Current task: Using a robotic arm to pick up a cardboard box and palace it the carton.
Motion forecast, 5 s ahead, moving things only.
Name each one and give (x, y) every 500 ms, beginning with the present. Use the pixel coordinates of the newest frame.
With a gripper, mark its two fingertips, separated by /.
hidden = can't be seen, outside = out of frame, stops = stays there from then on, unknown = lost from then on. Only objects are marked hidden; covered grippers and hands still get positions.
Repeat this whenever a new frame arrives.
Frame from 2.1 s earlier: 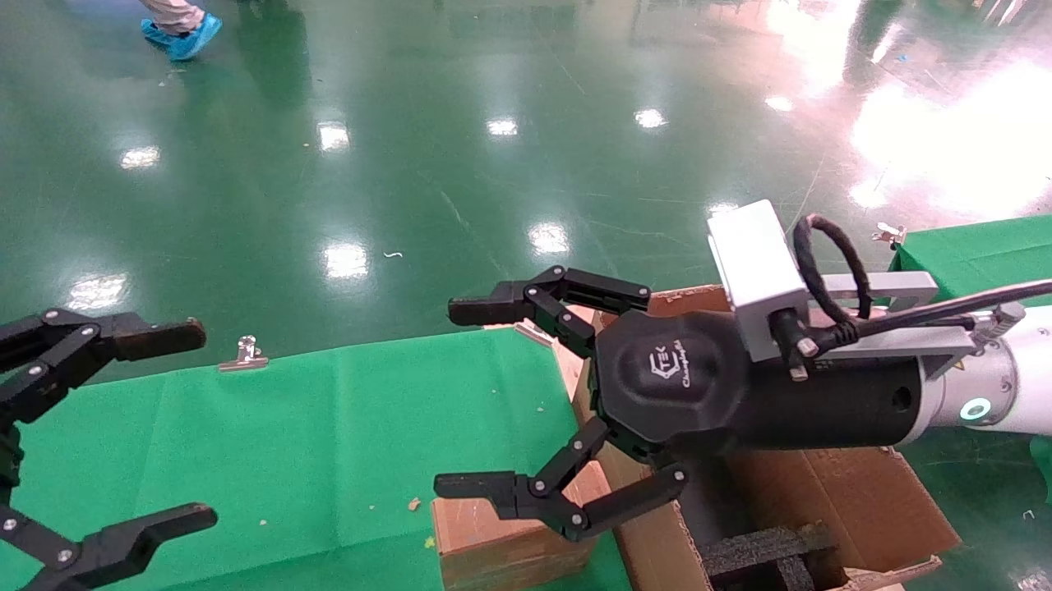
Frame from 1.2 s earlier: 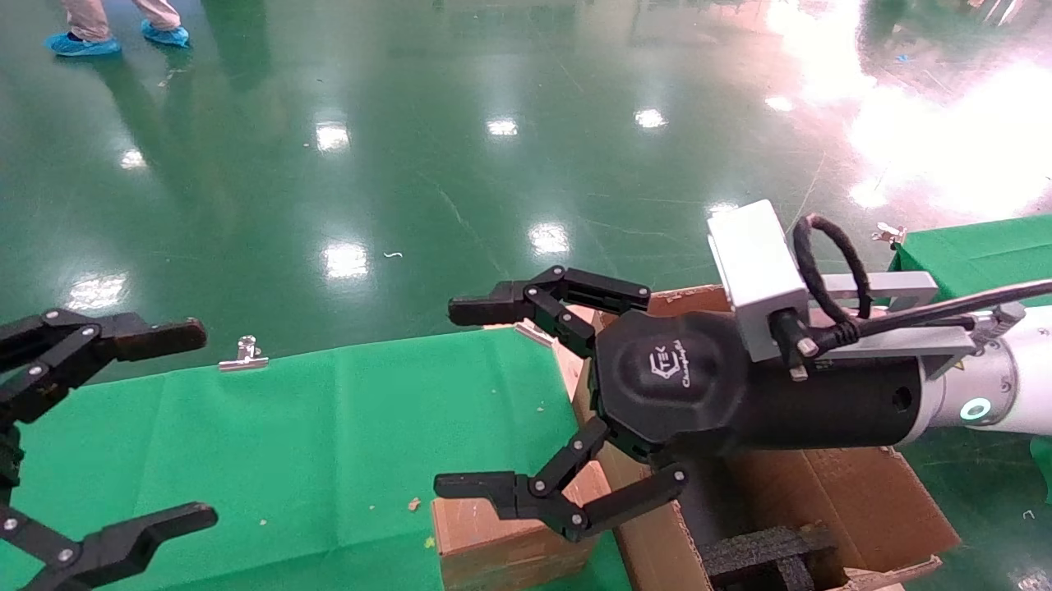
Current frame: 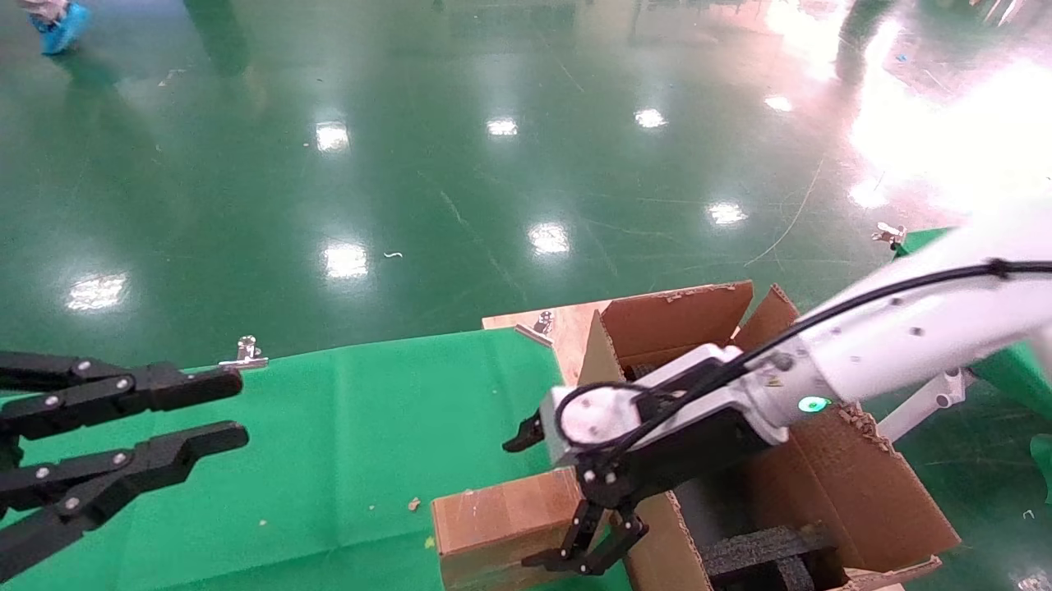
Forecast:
small brown cardboard box: (519, 529) (519, 529) (519, 529) (519, 529) (519, 529) (522, 497) (522, 433) (521, 321) (602, 299) (737, 337) (822, 365)
robot's left gripper: (157, 450)/(151, 391) (160, 425)/(159, 413) (160, 422)/(159, 414) (160, 431)/(157, 406) (155, 457)/(148, 385) (137, 495)/(127, 361) (124, 514)/(113, 352) stops
robot's right gripper: (519, 548)/(503, 455) (541, 544)/(510, 465) (546, 544)/(510, 471) (545, 543)/(509, 473) (539, 539)/(510, 481) (528, 524)/(513, 492) (523, 396)/(515, 378) (520, 279)/(512, 260) (613, 246)/(606, 228) (780, 291)/(776, 274) (833, 338)/(836, 325)

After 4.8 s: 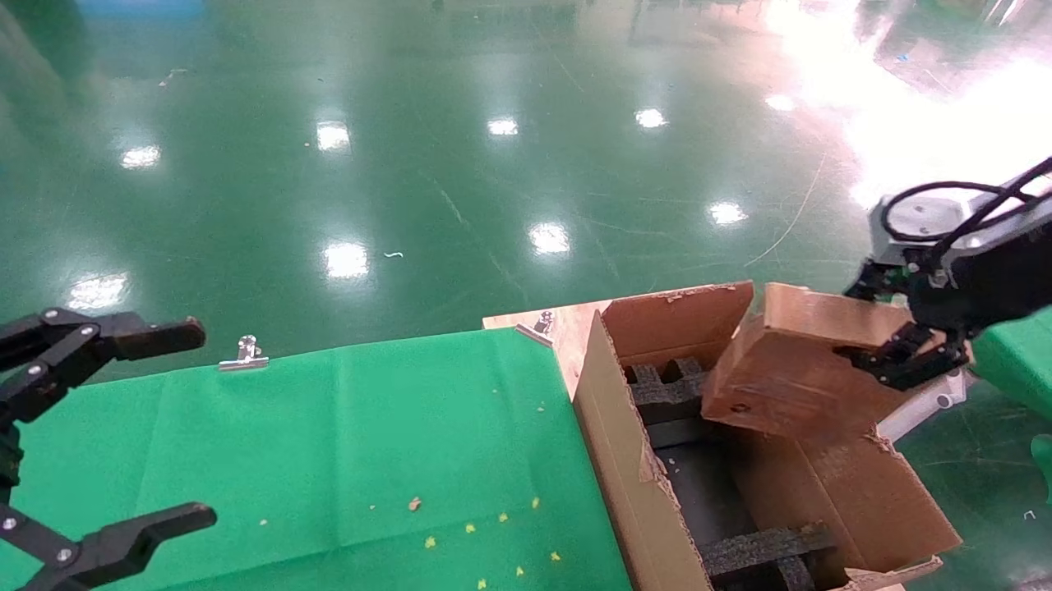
small brown cardboard box: (814, 361) (833, 374) (846, 395) (827, 402) (832, 412) (817, 412) (794, 422) (781, 435) (777, 446) stops
robot's right gripper: (821, 325)/(820, 310) (853, 355)/(859, 345) (861, 368)/(867, 360) (847, 366)/(854, 362) (843, 377)/(852, 374) (826, 382)/(835, 379) (794, 394)/(802, 391) (777, 414)/(785, 411) (771, 429)/(779, 426) (766, 438)/(773, 434) (764, 439)/(776, 433)

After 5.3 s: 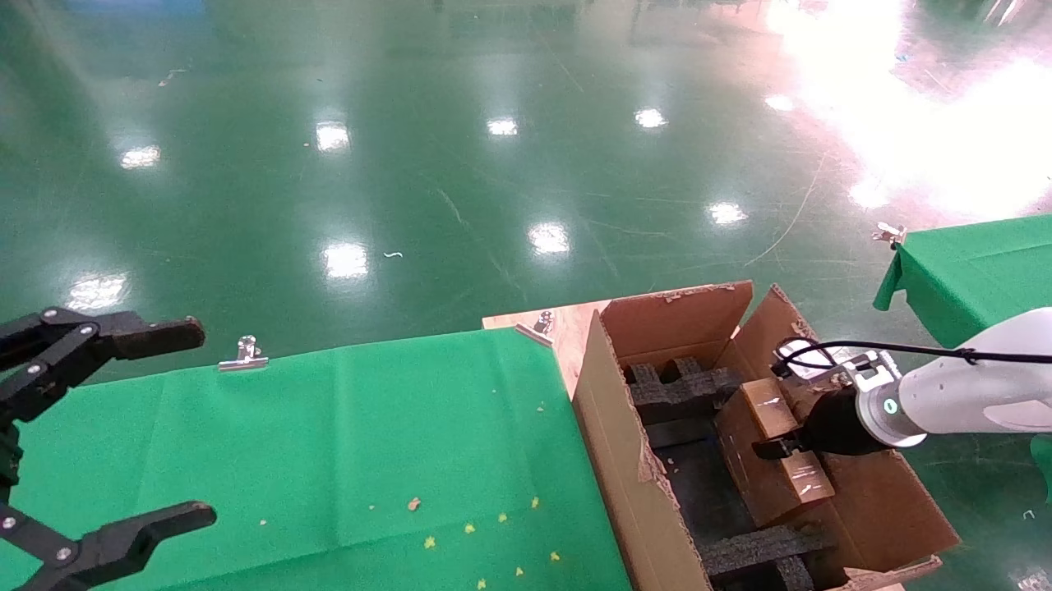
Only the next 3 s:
small brown cardboard box: (773, 455) (764, 467) (754, 483) stops
robot's right gripper: (762, 440)/(783, 429) (747, 386)/(784, 366) (657, 274)/(701, 237) (614, 261)/(658, 218) (554, 286)/(592, 235) (481, 326)/(513, 259) (441, 382)/(462, 285)

